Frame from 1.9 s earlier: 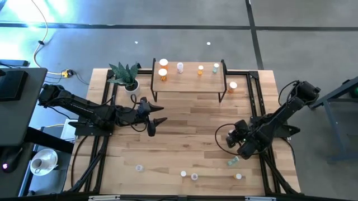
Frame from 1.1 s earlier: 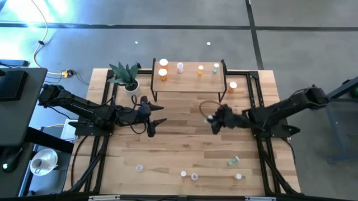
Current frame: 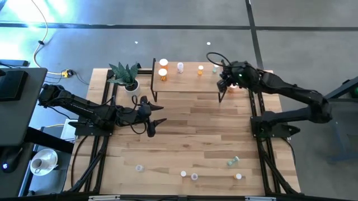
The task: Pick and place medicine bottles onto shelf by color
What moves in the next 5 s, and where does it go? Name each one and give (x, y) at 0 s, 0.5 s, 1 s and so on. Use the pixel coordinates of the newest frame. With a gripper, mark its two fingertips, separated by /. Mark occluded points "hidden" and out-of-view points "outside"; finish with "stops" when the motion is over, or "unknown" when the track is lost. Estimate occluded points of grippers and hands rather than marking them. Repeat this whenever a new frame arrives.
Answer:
robot's right gripper: (220, 75)/(223, 73) (213, 79)/(216, 77) stops

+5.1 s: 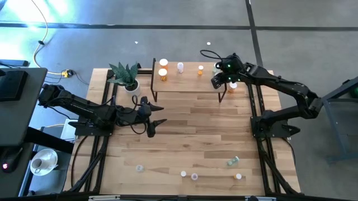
robot's left gripper: (164, 109)/(167, 119) (164, 109)/(167, 119) (164, 109)/(167, 119) (165, 112)/(167, 122) (161, 129)/(161, 140) (157, 140)/(154, 153) (143, 144)/(141, 156) (141, 155)/(140, 166) (140, 161)/(141, 172) stops
robot's right gripper: (214, 77)/(218, 75) (213, 75)/(219, 72) (218, 75)/(224, 71) (216, 101)/(220, 96) (206, 117)/(209, 111) stops

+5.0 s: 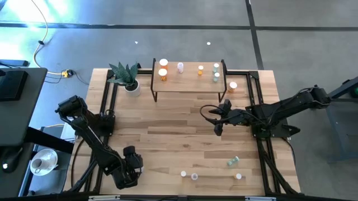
pale lavender medicine bottle: (140, 169) hidden hidden hidden (173, 94) (172, 73) (175, 71) (178, 75) stops
robot's left gripper: (140, 162)/(141, 172) (141, 164)/(141, 170) (143, 161)/(143, 167) (160, 141)/(159, 147) (174, 92)/(174, 97) (174, 70)/(175, 76) (175, 69)/(176, 75) (178, 73)/(179, 78) (178, 70)/(180, 75) (179, 75)/(181, 79) (179, 75)/(181, 79)

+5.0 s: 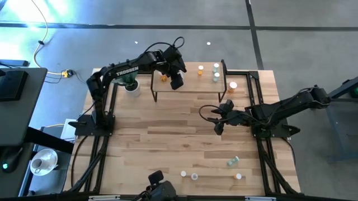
robot's left gripper: (179, 75)/(181, 79) (179, 74)/(181, 79) (179, 74)/(181, 79) (176, 68)/(178, 74) (180, 84)/(181, 90) (183, 103)/(183, 109) (184, 116)/(184, 122) (187, 124)/(186, 131) (189, 123)/(188, 129) stops
robot's right gripper: (207, 118)/(211, 112) (208, 118)/(211, 112) (208, 118)/(211, 112) (208, 118)/(211, 112) (208, 118)/(211, 112) (208, 119)/(211, 113) (212, 131)/(215, 125) (221, 145)/(224, 140) (228, 150)/(231, 144) (234, 160)/(238, 154) (238, 170)/(244, 165)

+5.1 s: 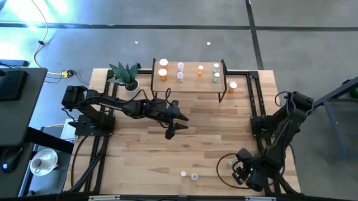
small orange medicine bottle with white cap: hidden hidden hidden hidden hidden hidden (198, 117) (206, 91) (211, 67) (207, 64) (201, 70)
robot's left gripper: (189, 121)/(188, 127) (189, 118)/(189, 125) (189, 118)/(189, 125) (189, 118)/(189, 125) (182, 108)/(183, 115) (170, 96)/(171, 102) (169, 103)/(170, 109) (169, 109)/(168, 115) stops
robot's right gripper: (238, 173)/(244, 168) (236, 177)/(241, 172) (236, 178)/(241, 173) (236, 178)/(239, 175) (232, 175)/(234, 173) (215, 156)/(218, 153) (201, 127)/(203, 125) (205, 91)/(208, 88) (211, 69)/(214, 67) (208, 62)/(211, 60) (202, 76)/(205, 74)

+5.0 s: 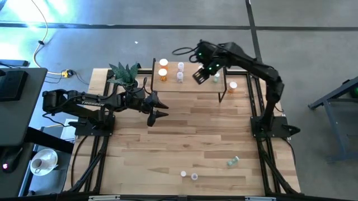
small orange medicine bottle with white cap: (201, 70) hidden hidden hidden hidden hidden hidden hidden (200, 78) stops
robot's right gripper: (202, 76)/(205, 74) (199, 81)/(202, 78) (200, 80)/(203, 78) (199, 81)/(202, 79) (199, 81)/(202, 78) (199, 79)/(203, 75) (198, 79)/(203, 75) (202, 72)/(207, 67) (208, 80)/(212, 74) (206, 93)/(209, 86) (208, 90)/(212, 83)

